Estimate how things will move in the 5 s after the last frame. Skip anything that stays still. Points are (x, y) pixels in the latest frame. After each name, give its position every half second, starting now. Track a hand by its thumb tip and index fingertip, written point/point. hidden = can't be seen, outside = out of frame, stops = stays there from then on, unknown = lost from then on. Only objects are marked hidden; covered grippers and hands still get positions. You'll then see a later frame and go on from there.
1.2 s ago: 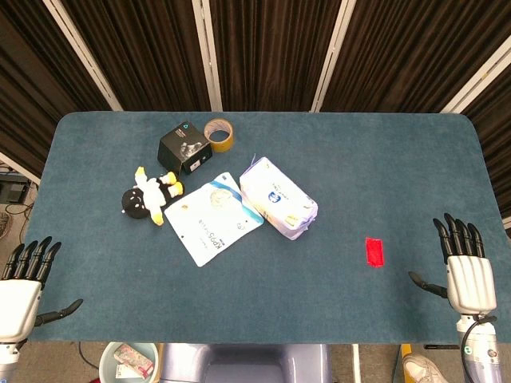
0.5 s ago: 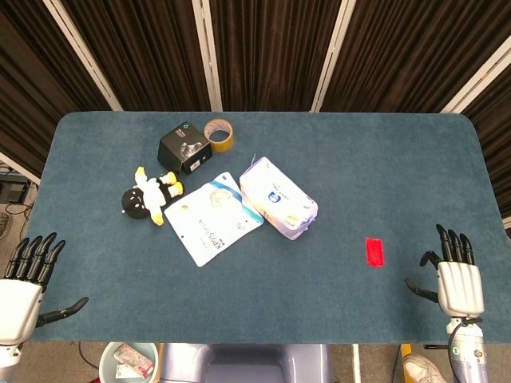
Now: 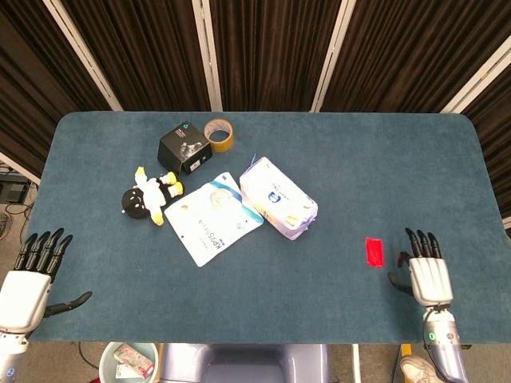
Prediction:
right robot hand: (389, 274)/(399, 266) (370, 272)/(378, 263) (369, 270)/(377, 261) (369, 268)/(376, 261) (370, 266)/(378, 259) (370, 264)/(379, 258) (371, 261)/(378, 257) (372, 258)/(377, 255) (370, 257)/(376, 254) (370, 255)/(374, 250) (370, 250)/(374, 247)

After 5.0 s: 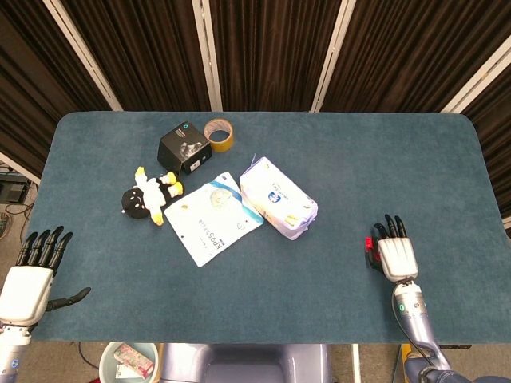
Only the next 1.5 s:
red tape strip: (373, 248) (378, 233) (378, 193) (396, 225)
left robot hand: (90, 288)/(72, 233) (89, 286)/(69, 231) (88, 284)/(68, 230) (81, 283)/(57, 227)
right robot hand: (370, 250)/(374, 247) (374, 226)/(378, 221) (377, 190)/(382, 185) (400, 228)/(407, 223)

